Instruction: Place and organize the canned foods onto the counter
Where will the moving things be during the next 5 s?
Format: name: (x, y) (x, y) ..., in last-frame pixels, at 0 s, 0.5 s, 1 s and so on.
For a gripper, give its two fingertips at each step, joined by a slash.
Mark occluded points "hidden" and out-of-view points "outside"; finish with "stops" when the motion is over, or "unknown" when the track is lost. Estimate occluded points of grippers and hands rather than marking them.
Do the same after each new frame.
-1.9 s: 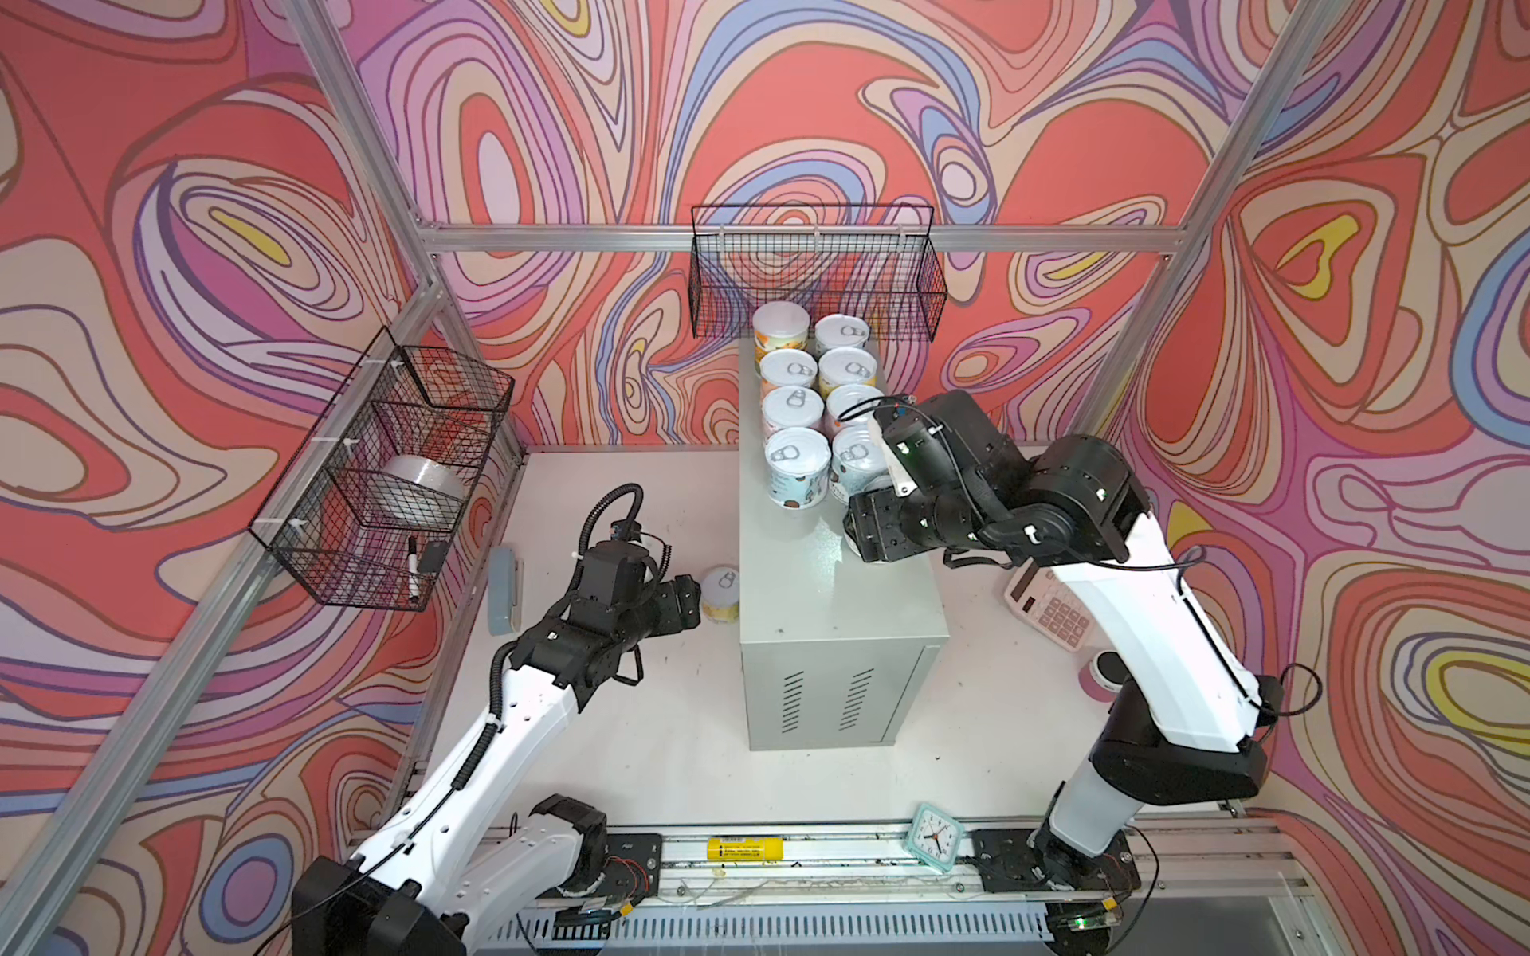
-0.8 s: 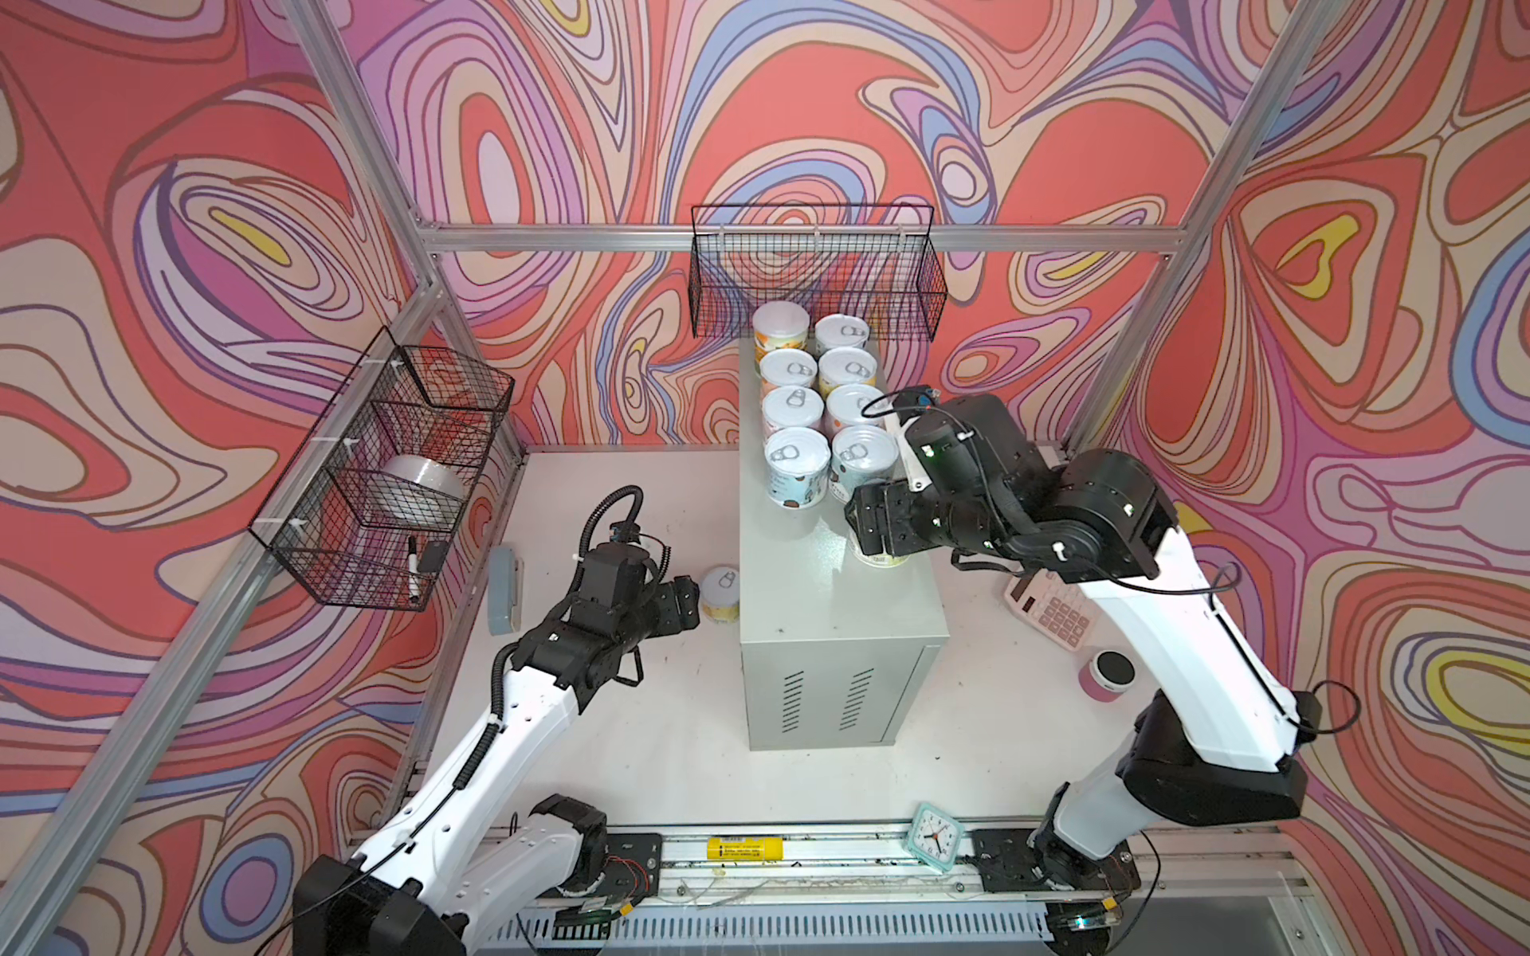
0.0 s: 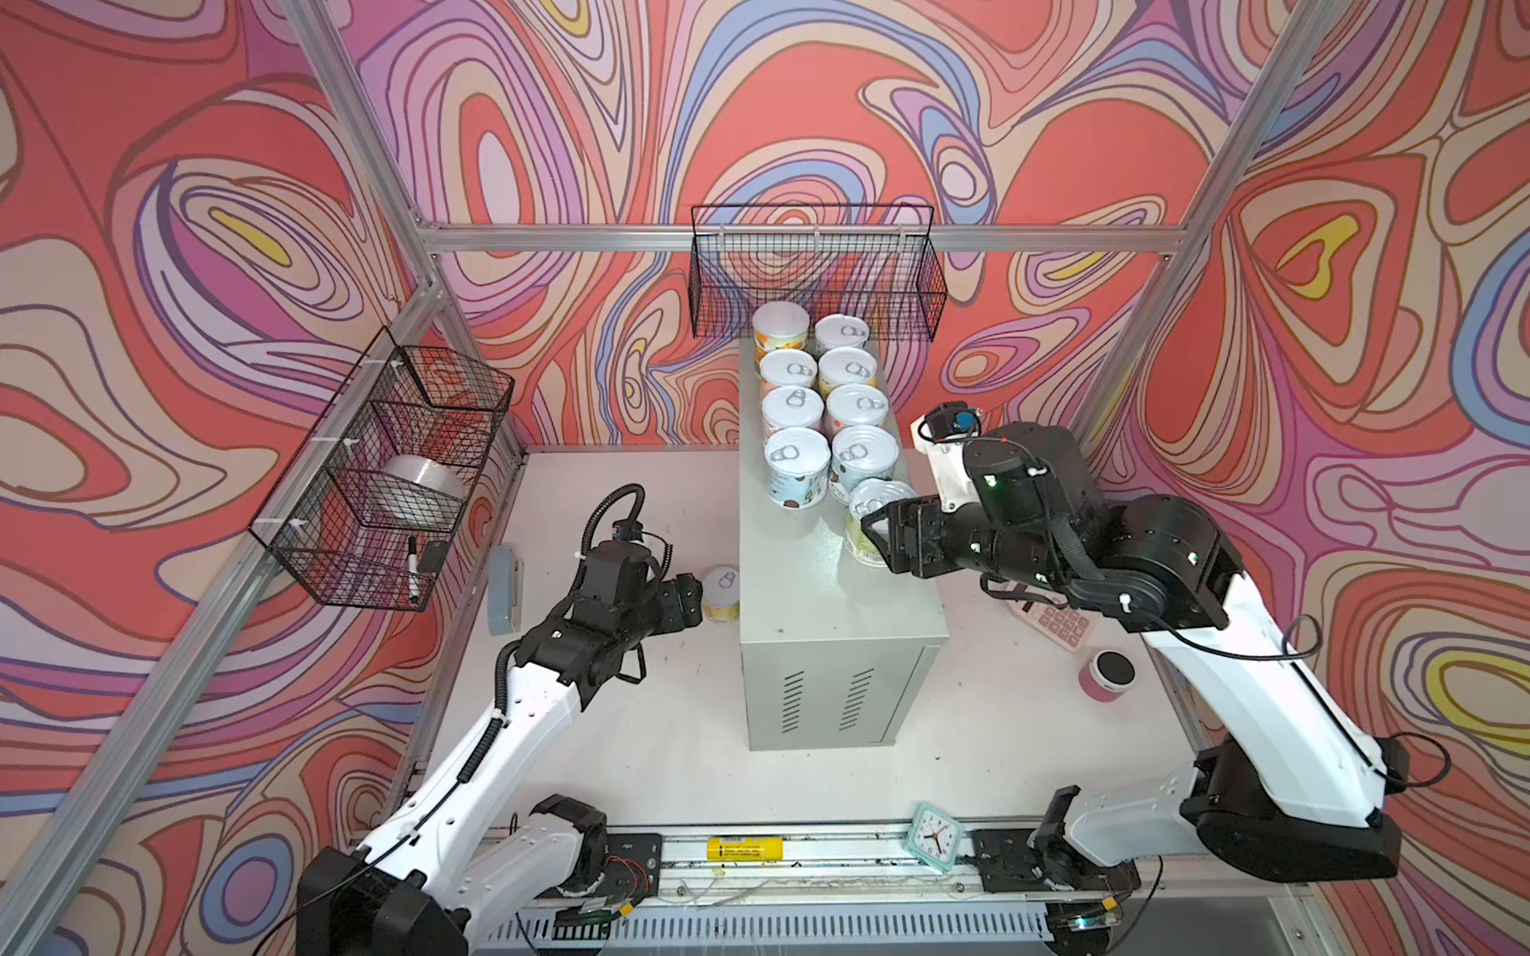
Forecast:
robot's left gripper: (647, 596)/(699, 588) (648, 597)/(701, 589) (658, 604)/(715, 596) (670, 601)/(726, 597) (675, 594)/(730, 593) (688, 601)/(740, 602) (694, 592)/(741, 593) (690, 587)/(738, 587) (700, 581)/(733, 579) (674, 603)/(714, 602) (621, 578)/(671, 575)
robot's right gripper: (864, 524)/(915, 514) (861, 523)/(913, 513) (916, 498)/(976, 489) (998, 489)/(1073, 507) (1020, 518)/(1069, 555) (1007, 524)/(1053, 559) (1008, 519)/(1052, 555) (1004, 521)/(1047, 556) (1000, 524)/(1042, 559) stops

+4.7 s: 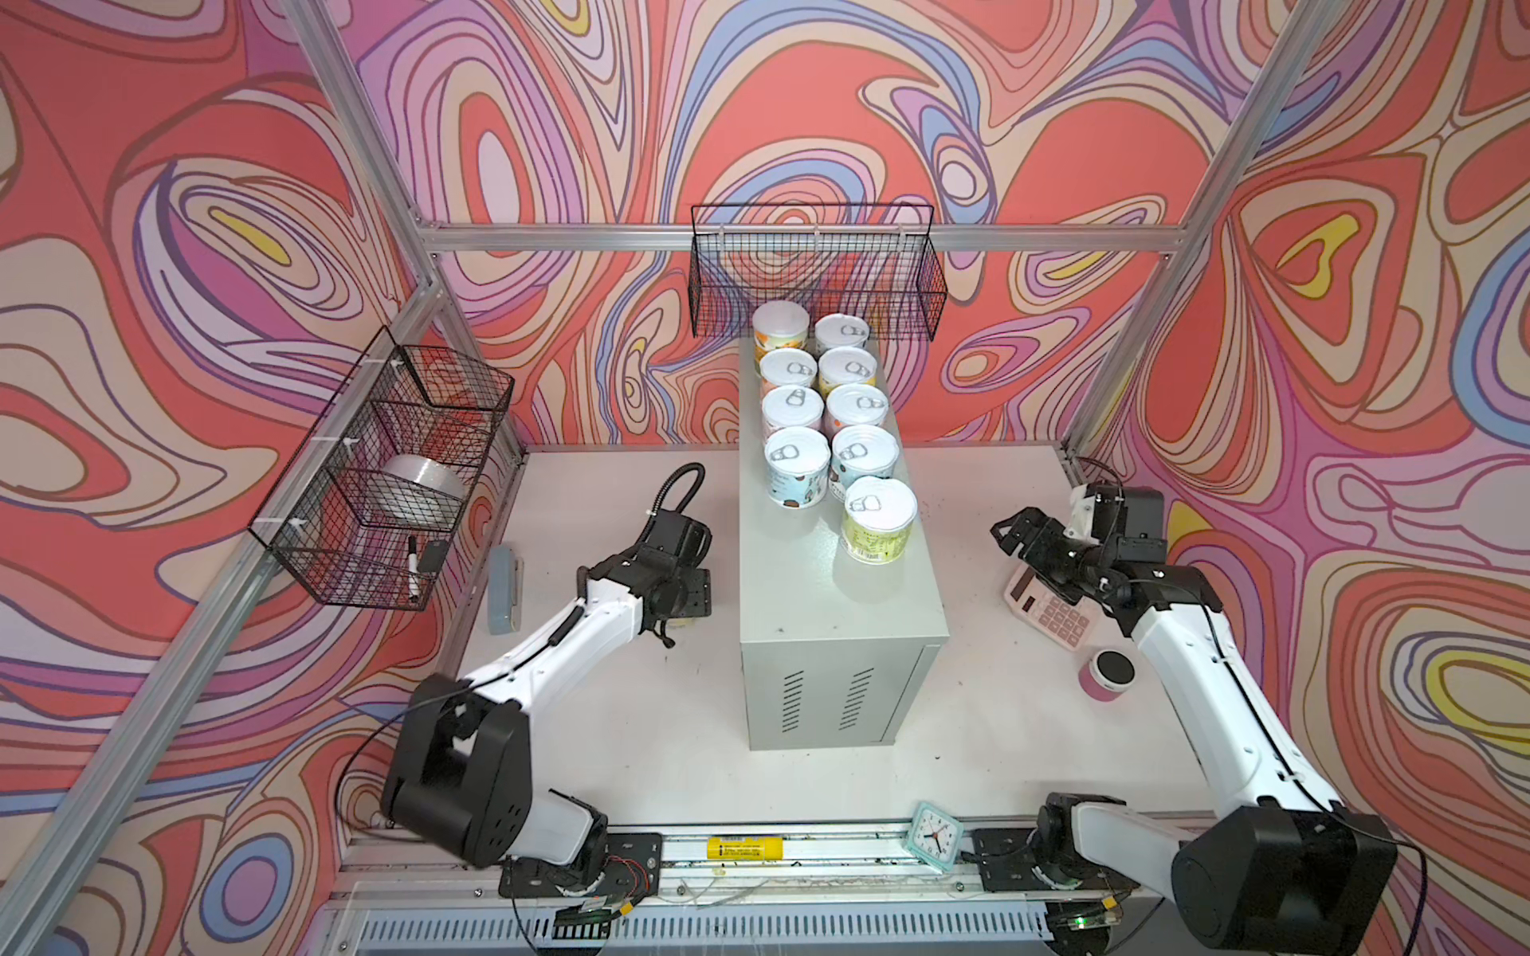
robot's left gripper: (657, 596)/(699, 594) (608, 550)/(662, 550) (636, 509)/(697, 524) (740, 507)/(795, 535) (777, 509)/(830, 537) (786, 501)/(841, 532) (782, 483)/(845, 519) (762, 448)/(831, 484) (687, 497)/(752, 523) (698, 507)/(761, 531) (709, 503)/(769, 525)
robot's right gripper: (994, 529)/(1035, 563) (994, 531)/(1033, 565) (1008, 515)/(1046, 548) (1023, 501)/(1063, 533) (1027, 496)/(1067, 526) (1025, 496)/(1065, 526) (1015, 494)/(1048, 519) (1012, 483)/(1028, 494) (993, 489)/(1000, 494) (917, 509)/(932, 512) (904, 509)/(919, 511)

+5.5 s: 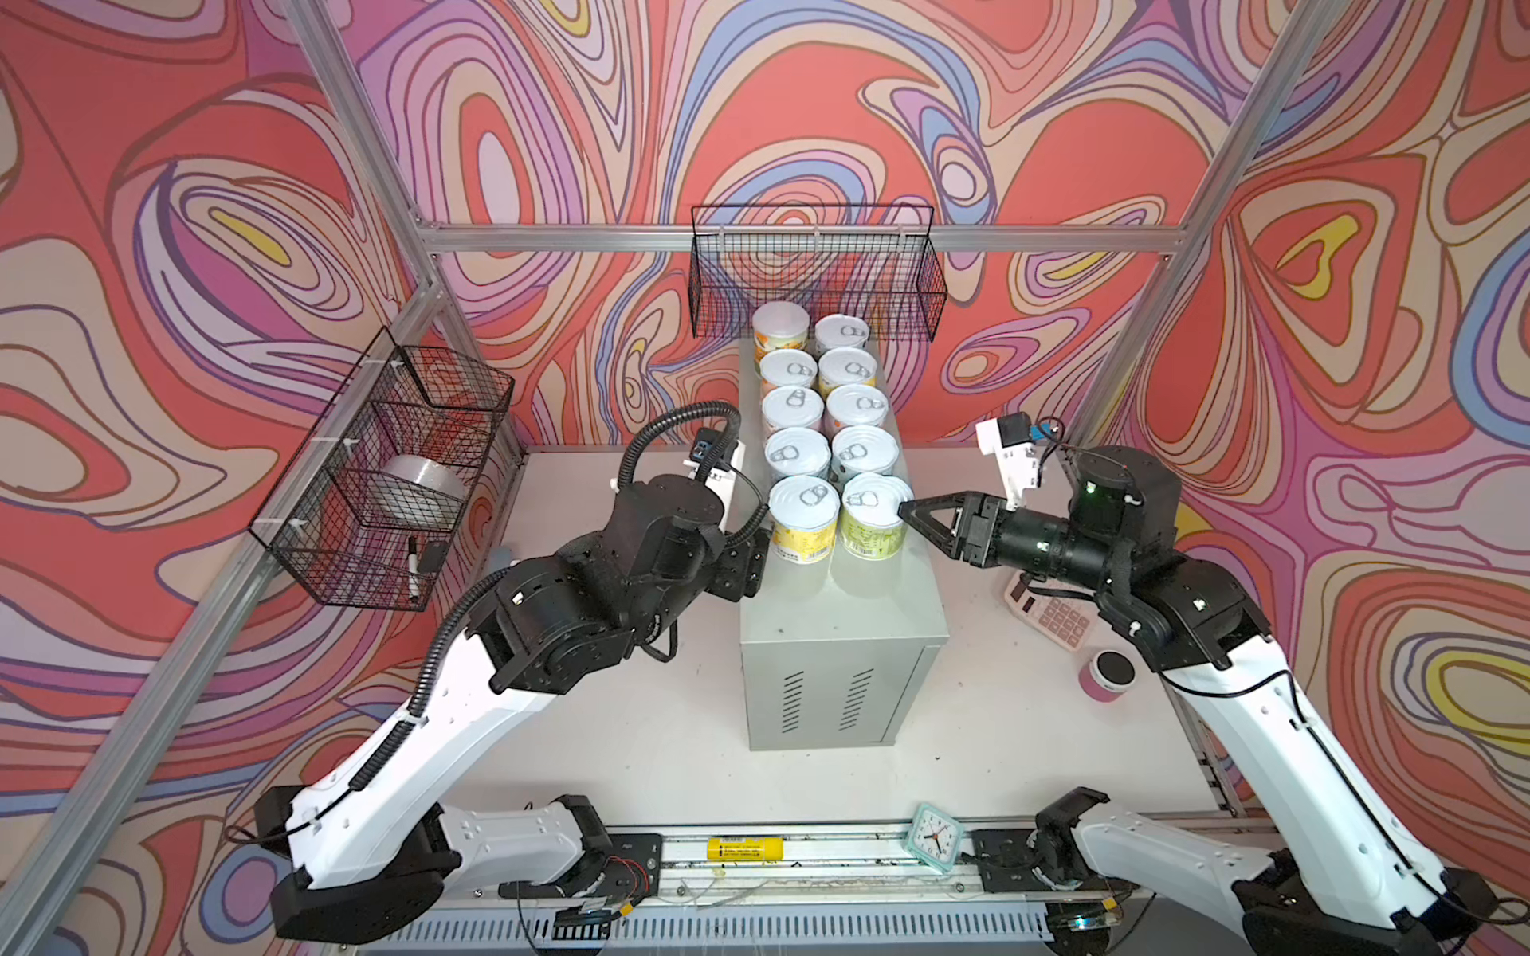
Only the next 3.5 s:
robot's left gripper: (711, 506)/(771, 527) (695, 504)/(761, 525) (586, 510)/(665, 506) (593, 565)/(658, 560) (568, 594)/(626, 585) (580, 588)/(637, 583) stops
robot's right gripper: (899, 509)/(914, 511) (903, 505)/(920, 508) (924, 472)/(979, 479) (992, 523)/(1048, 546) (982, 528)/(1038, 544) (969, 569)/(1024, 576) (967, 550)/(1021, 555) (967, 550)/(1020, 555)

